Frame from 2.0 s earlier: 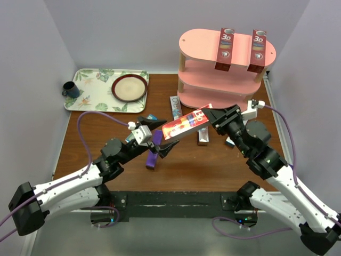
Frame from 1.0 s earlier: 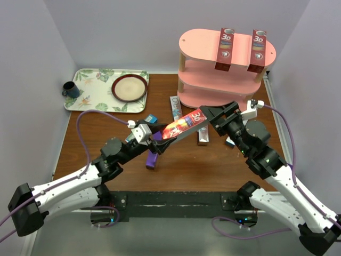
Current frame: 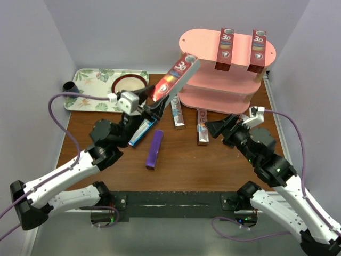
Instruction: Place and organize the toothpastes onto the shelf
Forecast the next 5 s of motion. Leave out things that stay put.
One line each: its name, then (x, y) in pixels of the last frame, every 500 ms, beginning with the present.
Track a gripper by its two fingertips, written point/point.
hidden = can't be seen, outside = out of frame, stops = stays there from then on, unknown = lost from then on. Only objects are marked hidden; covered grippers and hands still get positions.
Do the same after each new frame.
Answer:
red 3D toothpaste box: (175, 81) (191, 55) (196, 47) (195, 43) (195, 43) (197, 46) stops
robot's left gripper: (155, 85)/(168, 94) (175, 58)/(190, 63) (185, 51)/(199, 55) (186, 45)/(200, 49) (187, 45)/(200, 49) (190, 45)/(204, 50) (185, 42)/(206, 47) (163, 29)/(191, 34) (113, 91)/(137, 92) (105, 111)/(128, 112) (107, 112)/(129, 114)
robot's right gripper: (206, 122)/(219, 127) (208, 129)/(223, 132) (206, 134)/(223, 134) (205, 136)/(222, 135) (205, 137)/(223, 136) (205, 137)/(222, 136) (205, 137)/(223, 136) (205, 138)/(223, 137) (199, 139)/(217, 137) (196, 142)/(214, 142) (195, 140)/(212, 140)

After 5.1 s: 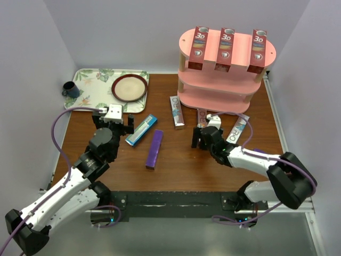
silver toothpaste box: (202, 127) (202, 127) (204, 126) (209, 123) (218, 111) (230, 102) (240, 93) (241, 88) (242, 84) stops
robot's right gripper: (193, 139)/(209, 139) (195, 139)/(207, 140) (199, 140)/(208, 139) (206, 138)/(215, 138) (214, 129)/(224, 128) (224, 119)/(234, 120) (233, 109)/(242, 111) (235, 103)/(244, 105) (237, 97)/(247, 99) (236, 94)/(248, 96) (236, 90)/(250, 93)

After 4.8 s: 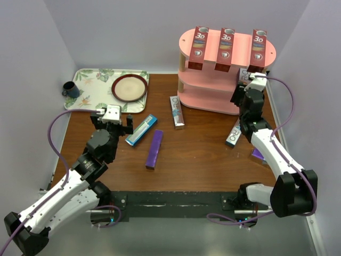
purple and silver toothpaste box: (155, 149) (155, 149) (155, 149) (155, 149) (155, 149) (155, 149) (160, 145) (169, 141) (176, 144) (180, 148) (180, 149)
robot's left gripper: (106, 112)/(129, 114) (106, 112)/(129, 114) (113, 114)/(134, 117) (135, 133)/(153, 139) (142, 152)/(159, 156) (144, 157)/(159, 160) (149, 158)/(157, 161) (153, 147)/(159, 152) (161, 152)/(164, 157) (166, 148)/(168, 154) (166, 151)/(167, 157)
robot's right gripper: (237, 90)/(249, 93) (236, 93)/(256, 97) (232, 108)/(251, 113) (222, 121)/(239, 125) (218, 127)/(235, 130) (217, 127)/(234, 130) (213, 130)/(228, 130) (199, 137)/(212, 131) (193, 147)/(204, 132) (196, 156)/(202, 135) (195, 158)/(197, 137)

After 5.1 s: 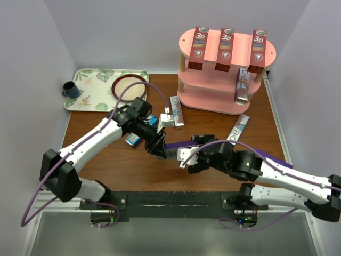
purple and silver toothpaste box: (180, 149) (180, 150) (180, 142) (181, 131) (202, 97) (212, 86) (217, 85) (216, 84) (216, 82) stops
robot's left gripper: (167, 151)/(167, 157) (167, 152)/(167, 158) (153, 123)/(163, 134) (106, 108)/(129, 111) (103, 110)/(126, 112) stops
robot's right gripper: (195, 156)/(197, 136) (196, 151)/(196, 142) (197, 151)/(199, 142) (192, 146)/(198, 138) (199, 117)/(209, 115) (207, 101)/(217, 103) (211, 95)/(221, 97) (211, 94)/(220, 96) (212, 91)/(221, 94) (211, 91)/(220, 93) (210, 88)/(221, 91)

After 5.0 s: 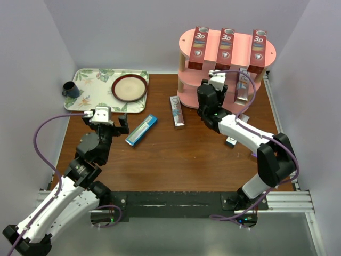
robot's right gripper: (210, 88)/(221, 91) (211, 89)/(221, 91) (209, 88)/(219, 90) (207, 87)/(223, 89) (205, 93)/(226, 92) (215, 124)/(236, 120) (238, 130)/(261, 129) (250, 140)/(270, 133) (247, 160)/(260, 146) (253, 163)/(265, 149) (253, 164)/(262, 149)

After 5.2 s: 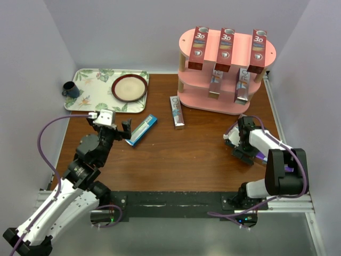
purple and silver toothpaste box: (272, 162) (263, 160) (249, 155) (231, 152) (209, 151) (199, 153) (193, 153) (191, 152) (189, 152) (178, 149) (171, 143)
robot's left gripper: (108, 114)/(130, 118) (108, 114)/(130, 118) (108, 114)/(130, 118) (118, 113)/(138, 122) (147, 121)/(159, 139) (173, 138)/(176, 159) (180, 138)/(183, 157) (182, 143)/(184, 152) (183, 145)/(184, 153) (168, 144)/(173, 150) (157, 141)/(162, 143)
robot's right gripper: (252, 163)/(261, 150) (252, 157)/(256, 151) (239, 149)/(243, 143) (214, 145)/(217, 139) (201, 145)/(203, 138) (193, 149)/(193, 142) (185, 152)/(185, 144) (184, 150)/(184, 142) (184, 153)/(183, 141) (182, 155)/(184, 136) (184, 152)/(190, 133)

